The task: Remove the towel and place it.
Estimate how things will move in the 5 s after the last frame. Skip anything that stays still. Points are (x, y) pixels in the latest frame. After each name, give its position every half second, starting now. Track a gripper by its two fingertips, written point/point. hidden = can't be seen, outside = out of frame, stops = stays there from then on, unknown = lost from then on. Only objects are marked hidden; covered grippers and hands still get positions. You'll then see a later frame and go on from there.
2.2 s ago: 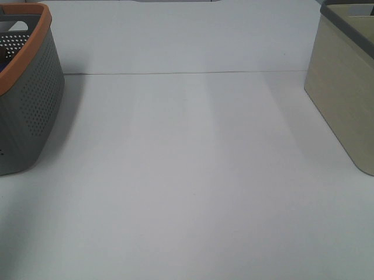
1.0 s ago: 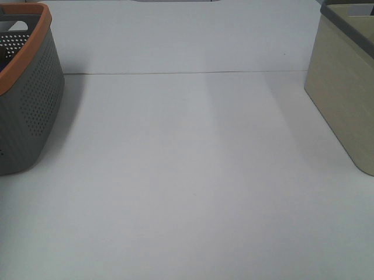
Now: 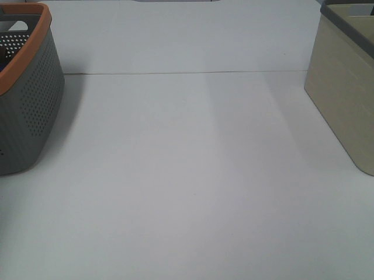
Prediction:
dark grey towel: hidden hidden hidden hidden hidden hidden hidden (66, 23) (96, 30) (141, 40) (182, 47)

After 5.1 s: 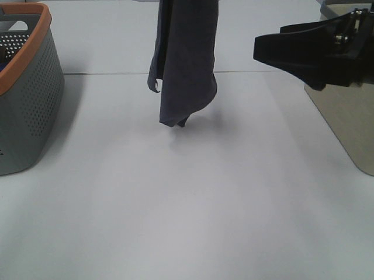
dark grey towel: (186, 48) (197, 53) (202, 57) (210, 61) (210, 60) (212, 60) (214, 61) (220, 61) (224, 61) (226, 58) (224, 54)
right gripper: (254, 50)/(257, 44) (230, 19)/(235, 15) (213, 27)/(221, 22) (208, 73)/(220, 63) (206, 95)/(218, 82) (205, 112)/(213, 103) (207, 113)/(211, 108) (215, 113)/(217, 109) (231, 112)/(233, 108) (249, 88)/(250, 84) (263, 46)/(263, 42)

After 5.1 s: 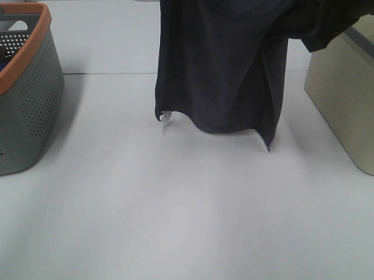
dark grey towel: (223, 52) (218, 43) (203, 32) (199, 53) (198, 89) (198, 111) (198, 126) (199, 132) (200, 137) stops
left gripper: outside outside outside (150, 40)/(153, 39) (142, 97)/(146, 96) (134, 129)/(138, 127) (130, 146)/(135, 144) (135, 142)/(139, 140) (139, 139)/(144, 135) (138, 88)/(144, 83) outside
right gripper: (266, 34)/(266, 30) (254, 26)/(254, 23) outside (244, 40)/(242, 37) (252, 97)/(249, 95) (255, 140)/(251, 137) (258, 159)/(249, 156) (261, 145)/(241, 142) (263, 130)/(233, 127) (276, 76)/(235, 67) outside

